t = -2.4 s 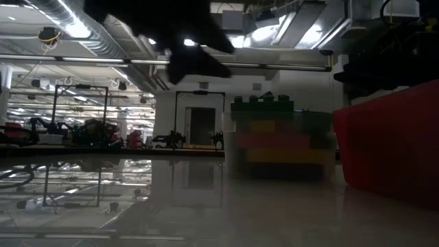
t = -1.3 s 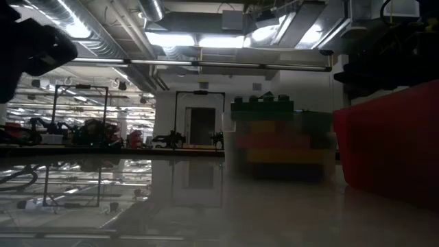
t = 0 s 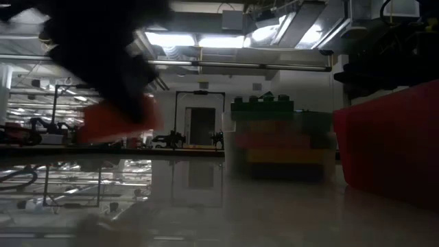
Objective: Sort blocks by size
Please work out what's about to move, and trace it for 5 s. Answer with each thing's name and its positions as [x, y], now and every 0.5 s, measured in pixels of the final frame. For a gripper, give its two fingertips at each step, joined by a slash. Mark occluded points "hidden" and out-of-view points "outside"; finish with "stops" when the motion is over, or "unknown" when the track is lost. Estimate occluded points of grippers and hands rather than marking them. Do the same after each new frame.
orange block: [118, 120] [180, 105] [242, 89] [299, 79] [334, 90] [355, 96] [355, 96] [358, 96] [358, 96] [358, 97] [364, 91]
robot's left gripper: [145, 127]/[139, 125] [286, 13]/[288, 5] [305, 61]/[308, 55] [309, 73]/[314, 65] [308, 76]/[314, 68] [310, 68]/[315, 60] [327, 42]/[339, 22] [372, 52]/[398, 19] [355, 90]/[375, 75] [348, 103]/[363, 94] [351, 100]/[357, 99]

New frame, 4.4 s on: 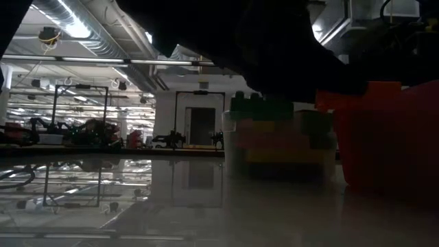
orange block: [358, 96] [359, 99] [381, 58] [292, 60] [273, 82] [268, 93] [271, 95] [272, 95] [272, 95] [274, 92] [276, 100]
robot's left gripper: [349, 101]/[365, 92] [350, 101]/[357, 99] [369, 63]/[379, 57] [290, 62]/[293, 57] [264, 90]/[265, 88] [264, 93]/[264, 91] [267, 95]/[268, 94] [266, 96]/[268, 95] [267, 95]/[268, 94] [269, 93]/[271, 91] [269, 93]/[272, 89]

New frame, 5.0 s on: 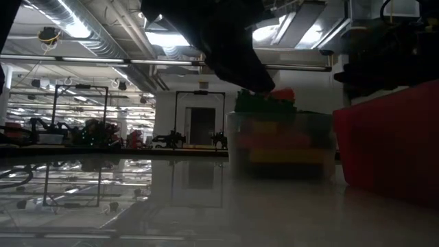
flat green block: hidden hidden hidden hidden hidden [5, 167] [37, 161] [155, 131] [219, 92] [247, 87] [248, 94]
robot's left gripper: [269, 93]/[272, 89] [264, 80]/[268, 74] [68, 79]/[82, 82] outside outside outside outside [149, 141]/[155, 136] [225, 100]/[229, 92] [239, 109]/[243, 103] [240, 120]/[242, 117]

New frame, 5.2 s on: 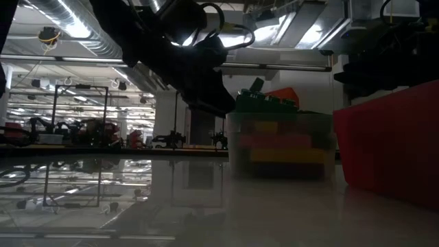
orange block: [280, 101] [280, 101] [280, 101] [282, 98] [285, 94] stops
large green studded block: [265, 106] [265, 106] [265, 106] [271, 106] [280, 105] stops
robot's left gripper: [240, 120]/[242, 117] [238, 122]/[240, 120] [238, 122]/[241, 119] [238, 122]/[241, 119] [241, 119]/[244, 115] [240, 87]/[243, 79] [101, 94]/[112, 63] outside outside outside outside

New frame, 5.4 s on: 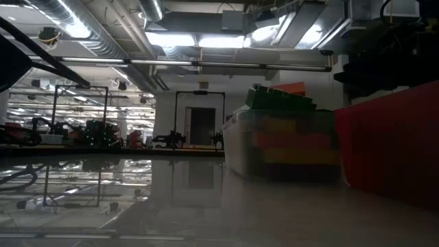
robot's left gripper: outside outside [9, 125]/[27, 93] [277, 12]/outside outside [398, 13]/outside [53, 29]/outside outside outside outside outside

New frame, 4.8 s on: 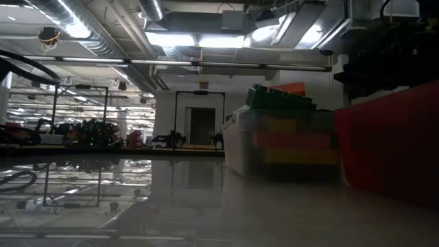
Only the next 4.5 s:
thin dark block: hidden hidden hidden [248, 69] [263, 72] [272, 75] [272, 77] hidden hidden hidden
robot's left gripper: outside [27, 141]/[38, 132] [208, 100]/[215, 90] [249, 72]/[254, 64] [268, 70]/[272, 62] [273, 83]/[278, 76] [272, 85]/[277, 78] [270, 85]/[275, 77] [269, 84]/[276, 75] [194, 82]/[200, 65]

